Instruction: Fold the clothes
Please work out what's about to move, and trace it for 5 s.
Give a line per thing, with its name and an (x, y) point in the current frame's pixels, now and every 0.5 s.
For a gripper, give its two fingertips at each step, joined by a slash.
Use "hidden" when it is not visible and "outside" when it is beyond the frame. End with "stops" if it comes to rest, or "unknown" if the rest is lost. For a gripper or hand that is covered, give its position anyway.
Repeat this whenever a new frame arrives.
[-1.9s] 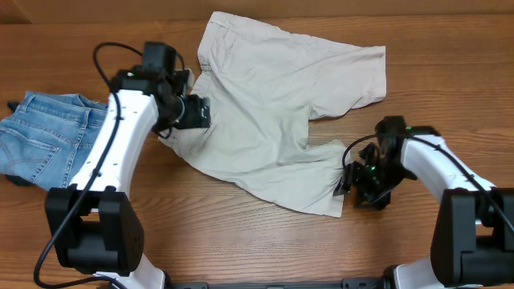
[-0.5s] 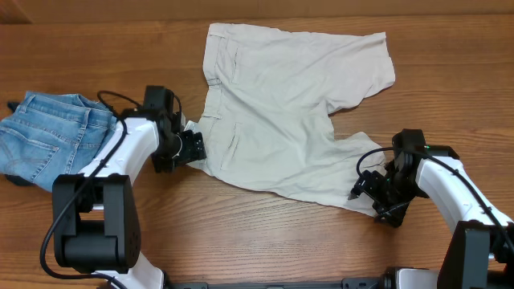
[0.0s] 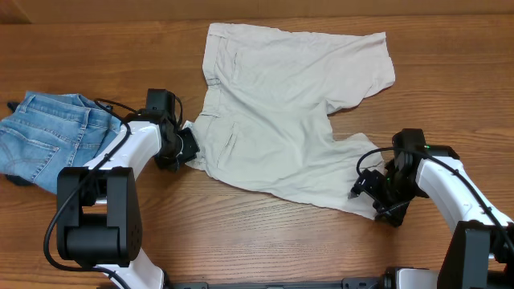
beige shorts: (286, 115) (286, 115) (286, 118) (275, 124) (261, 139) (256, 148) (243, 145) (233, 140) (259, 136) (273, 138) (273, 138)
robot's left gripper: (188, 159)/(193, 156) (194, 162)/(195, 161) (193, 169)/(194, 168) (178, 173)/(179, 172) (158, 166)/(159, 166) (129, 168)/(130, 167) (132, 142)/(135, 141) (134, 128)/(141, 126) (188, 136)/(189, 136) (196, 130)/(196, 130) (196, 130)/(196, 130)
robot's right gripper: (350, 198)/(376, 219) (350, 197)/(376, 218) (353, 202)/(374, 221) (357, 220)/(366, 229) (392, 175)/(392, 175) (392, 148)/(392, 148) (339, 84)/(339, 84) (329, 106)/(337, 110) (343, 137)/(343, 138) (365, 147)/(365, 147) (372, 136)/(372, 137)

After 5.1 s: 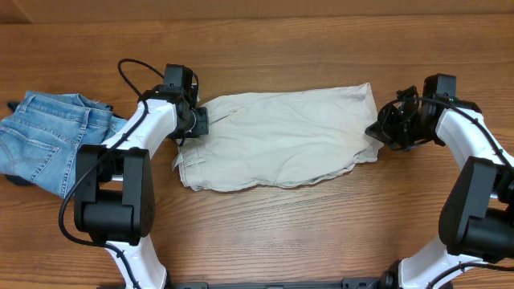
robot's right gripper: (367, 131)/(367, 131) (365, 133)/(375, 140) (372, 117)/(379, 121) (365, 147)/(376, 155) (365, 153)/(365, 153) (367, 146)/(374, 152) (375, 155)/(375, 155) (394, 168)/(397, 170) (359, 101)/(370, 107) (362, 97)/(362, 97) (373, 77)/(375, 78)

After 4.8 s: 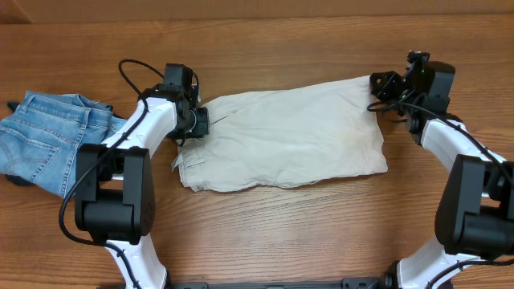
beige shorts: (281, 136) (276, 139) (275, 140) (275, 140) (274, 140) (274, 143) (273, 146) (270, 148) (263, 149) (271, 144) (278, 138)
robot's left gripper: (194, 131)/(201, 131) (196, 115)/(207, 115) (236, 118)/(239, 120) (219, 92)/(230, 95) (240, 175)/(245, 176) (232, 181)/(239, 183) (254, 133)/(256, 134) (230, 127)/(238, 129) (193, 114)/(203, 114) (214, 177)/(224, 176) (206, 141)/(222, 139)
robot's right gripper: (373, 77)/(373, 77) (380, 87)/(382, 89) (354, 161)/(358, 163) (367, 119)/(367, 119) (294, 129)/(294, 130) (343, 86)/(343, 86) (301, 151)/(302, 151) (340, 175)/(341, 176) (343, 144)/(344, 144) (304, 147)/(306, 147) (329, 170)/(330, 170)

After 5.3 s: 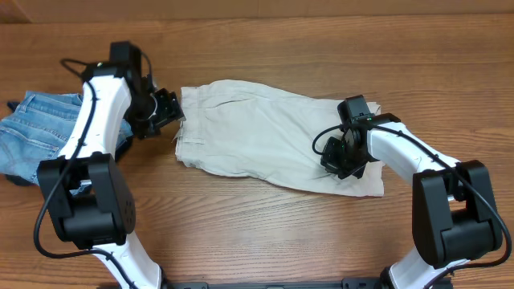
beige shorts: (277, 137) (277, 140) (275, 142) (259, 143) (243, 145) (239, 145) (256, 144) (273, 143) (291, 142) (298, 143) (288, 143)
robot's left gripper: (164, 132)/(187, 119) (185, 145)/(208, 132) (186, 131)/(187, 130) (222, 116)/(224, 117) (160, 119)/(182, 116) (144, 126)/(169, 123) (155, 156)/(183, 140) (178, 158)/(200, 140) (209, 148)/(226, 138) (213, 145)/(235, 132) (221, 152)/(222, 151)
robot's right gripper: (329, 170)/(329, 170) (329, 169)/(329, 170) (342, 165)/(343, 165) (369, 144)/(369, 145) (347, 134)/(349, 134) (331, 149)/(331, 149) (363, 111)/(370, 115) (301, 147)/(308, 149) (298, 154)/(306, 156) (301, 165)/(301, 165) (308, 173)/(308, 173)

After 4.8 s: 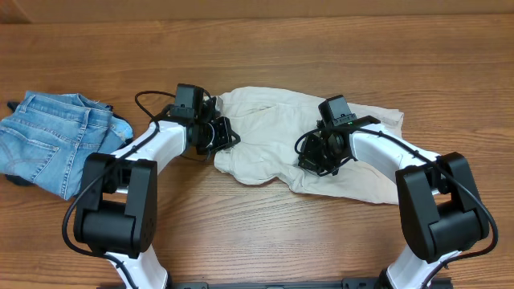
beige shorts: (307, 144) (251, 141) (271, 145) (280, 148) (271, 149) (236, 148) (231, 149) (243, 152) (244, 152) (255, 156) (273, 159)
robot's left gripper: (236, 141)/(238, 141) (180, 120)/(182, 120) (234, 131)/(236, 132) (265, 128)/(267, 128) (190, 120)/(192, 120) (174, 115)/(176, 116) (241, 129)/(243, 130) (254, 121)/(291, 138) (207, 96)/(207, 96) (217, 137)/(218, 137) (241, 135)/(242, 135)
robot's right gripper: (301, 165)/(301, 165) (326, 145)/(326, 145) (362, 137)/(362, 137) (366, 133)/(366, 133) (314, 155)/(314, 155) (259, 158)/(259, 158) (346, 139)/(346, 140) (346, 139)/(346, 140) (267, 136)/(267, 136) (297, 163)/(297, 163) (295, 142)/(295, 142)

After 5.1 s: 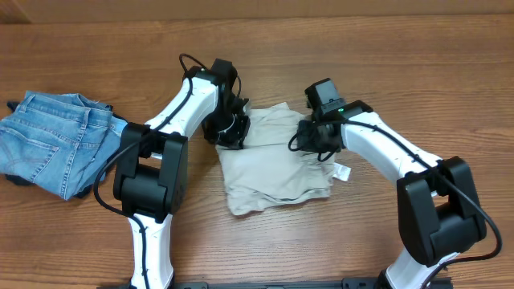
beige shorts: (277, 160) (277, 160) (279, 160) (292, 162) (149, 96) (101, 93) (86, 111) (74, 125) stops
robot's left gripper: (241, 148)/(241, 148) (193, 125)/(223, 117) (232, 164)/(258, 148) (272, 167)/(273, 167) (142, 90)/(143, 89) (53, 123)/(53, 122) (7, 177)/(18, 139) (76, 131)/(119, 125) (92, 193)/(153, 198) (91, 192)/(152, 194) (90, 193)/(152, 194)
robot's right gripper: (309, 144)/(309, 144) (316, 144)/(316, 144) (316, 145)/(316, 145) (319, 150)/(319, 150) (341, 120)/(341, 120) (341, 124)/(342, 124) (342, 129)/(342, 129) (343, 124)/(345, 125) (353, 132)/(395, 131) (363, 141)/(406, 137) (346, 184)/(383, 177)

